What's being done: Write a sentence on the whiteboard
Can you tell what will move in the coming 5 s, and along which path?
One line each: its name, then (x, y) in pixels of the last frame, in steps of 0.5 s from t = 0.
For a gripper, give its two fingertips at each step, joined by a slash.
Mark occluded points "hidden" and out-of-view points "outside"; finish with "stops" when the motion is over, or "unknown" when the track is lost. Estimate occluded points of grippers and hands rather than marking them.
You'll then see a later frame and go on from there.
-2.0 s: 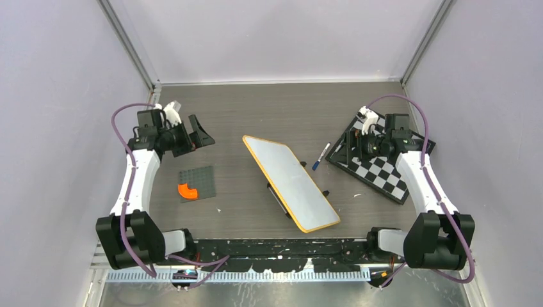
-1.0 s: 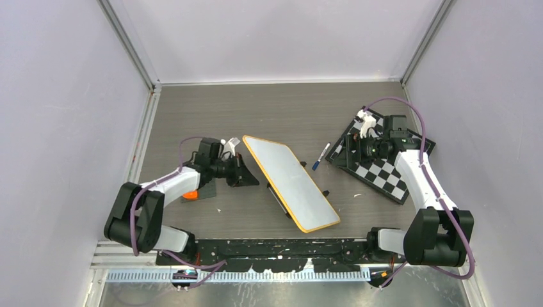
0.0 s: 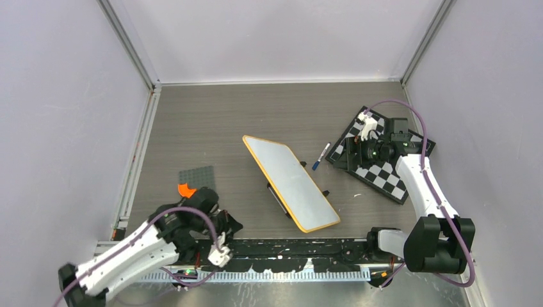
yellow-framed whiteboard: (291, 183) (291, 183) (291, 183) (291, 181) (290, 174) (281, 159) stops
robot's left gripper: (242, 227)/(242, 228) (268, 220)/(267, 220) (286, 213)/(283, 216) (287, 211)/(284, 213) (280, 197)/(280, 198) (263, 185)/(261, 187) (253, 196)/(248, 202) (234, 185)/(234, 195) (228, 169)/(233, 179) (205, 144)/(219, 146) (185, 132)/(201, 126)
robot's right gripper: (334, 165)/(350, 162) (334, 167)/(350, 163) (335, 168)/(350, 163) (335, 168)/(350, 163) (335, 170)/(350, 165) (334, 170)/(350, 165) (330, 173)/(344, 168) (329, 173)/(343, 168) (329, 174)/(342, 169) (323, 193)/(332, 182) (311, 195)/(317, 185)

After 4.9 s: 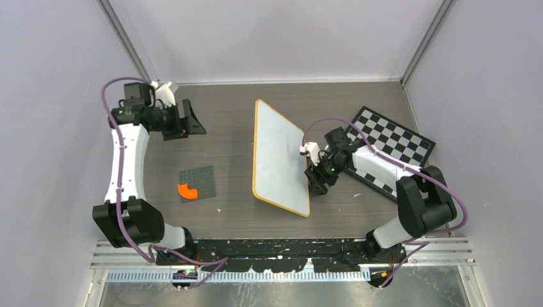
yellow-framed whiteboard: (281, 159) (272, 161) (264, 163) (263, 163) (264, 163) (264, 163) (255, 164) (253, 164) (261, 159) (266, 158) (268, 159)
robot's left gripper: (189, 135)/(205, 131) (187, 139)/(201, 130) (189, 138)/(201, 127) (189, 132)/(200, 121) stops
robot's right gripper: (312, 195)/(319, 184) (307, 202)/(310, 193) (288, 209)/(291, 200) (299, 181)/(306, 172) (303, 175)/(312, 167) (301, 176)/(308, 170) (296, 184)/(302, 179) (298, 184)/(300, 182) (306, 185)/(308, 184) (303, 193)/(306, 192) (301, 196)/(308, 193)

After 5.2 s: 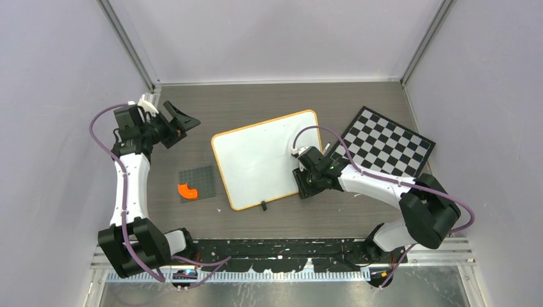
robot's right gripper: (301, 194)/(309, 191) (301, 191)/(304, 190) (297, 195)/(300, 194) (295, 207)/(306, 201) (294, 192)/(303, 184) (324, 123)/(336, 122) (335, 117)/(345, 121) (320, 139)/(328, 142) (318, 153)/(324, 155) (316, 159)/(321, 161) (315, 156)/(318, 157)

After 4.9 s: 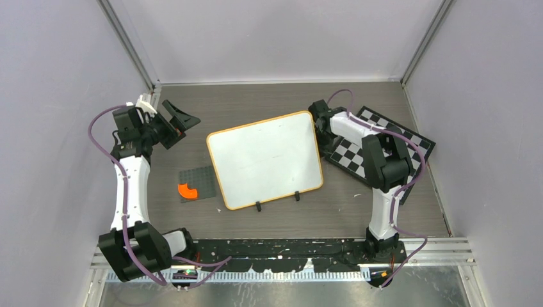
white marker pen: hidden (331, 130) (345, 85) (317, 72) (295, 81) (284, 94) (284, 128) (288, 147) (289, 150) (290, 145) (291, 144)
blue marker cap: hidden (326, 141) (337, 101) (309, 92) (289, 102) (273, 114) (268, 140) (267, 152) hidden (271, 149) (272, 148)
robot's left gripper: (185, 134)/(198, 119) (174, 127)/(191, 114) (171, 85)/(192, 82) (257, 89)/(269, 92) (291, 100)/(297, 101) (283, 110)/(284, 110) (271, 146)/(271, 148) (274, 160)/(275, 162) (279, 162)/(279, 164) (270, 151)/(272, 163) (276, 152)/(276, 154)
robot's right gripper: (315, 157)/(318, 158) (330, 135)/(332, 136) (342, 90)/(344, 91) (311, 81)/(312, 82) (289, 91)/(291, 92) (295, 92)/(310, 98) (295, 129)/(300, 130) (287, 152)/(291, 151) (286, 159)/(287, 158) (288, 150)/(289, 150) (286, 146)/(287, 146)

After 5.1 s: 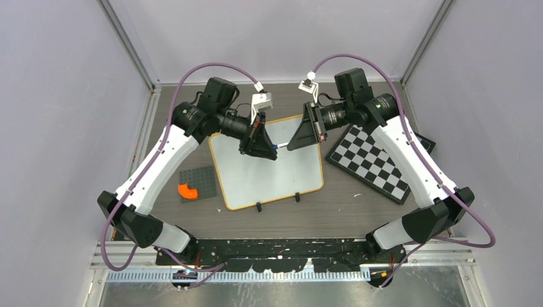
white marker pen: (292, 143) (292, 144) (292, 148) (293, 150) (293, 149) (301, 146) (319, 145) (330, 143) (342, 137) (341, 140) (339, 141)
blue marker cap: (272, 148) (272, 148) (273, 151) (273, 153) (273, 154) (251, 142) (205, 129) (182, 138) hidden hidden (184, 161)
robot's left gripper: (277, 153)/(277, 155) (277, 154)/(278, 156) (278, 158)/(278, 160) (277, 156)/(277, 162) (275, 159)/(275, 160) (261, 155)/(262, 157) (197, 123)/(199, 124) (181, 150)/(183, 151) (180, 160)/(182, 160) (179, 161)/(186, 163) (174, 150)/(184, 153)
robot's right gripper: (287, 149)/(288, 148) (289, 156)/(290, 155) (288, 158)/(290, 157) (289, 159)/(290, 158) (291, 160)/(292, 159) (311, 146)/(312, 146) (320, 156)/(320, 155) (330, 149)/(333, 148) stops

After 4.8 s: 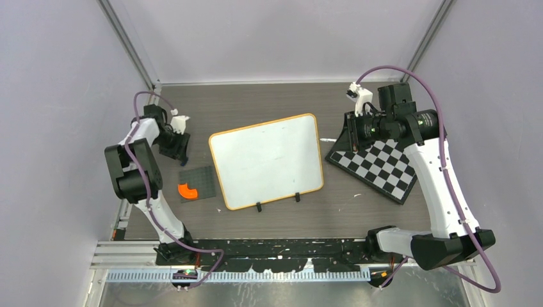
yellow-framed whiteboard: (266, 161) (266, 161) (266, 161) (266, 161) (266, 161) (266, 161) (279, 159) (292, 157) stops
white marker pen: (339, 141) (338, 141) (339, 141) (344, 139) (345, 138) (344, 138) (347, 136) (353, 131) (357, 126) (347, 125) (334, 124)
robot's left gripper: (177, 158)/(186, 160) (174, 111)/(190, 119) (244, 151)/(246, 170) (267, 204)/(254, 218) (270, 210)/(256, 216) (262, 207)/(258, 208) (281, 204)/(278, 205) (291, 205)/(288, 206) (307, 209)/(293, 218) (305, 189)/(293, 218) (227, 117)/(249, 134)
robot's right gripper: (334, 148)/(336, 147) (332, 147)/(335, 147) (332, 148)/(335, 148) (339, 144)/(341, 144) (340, 145)/(342, 145) (340, 145)/(342, 145) (340, 145)/(342, 145) (347, 140)/(349, 140) (351, 134)/(353, 134) (354, 121)/(356, 121) (332, 123)/(334, 123)

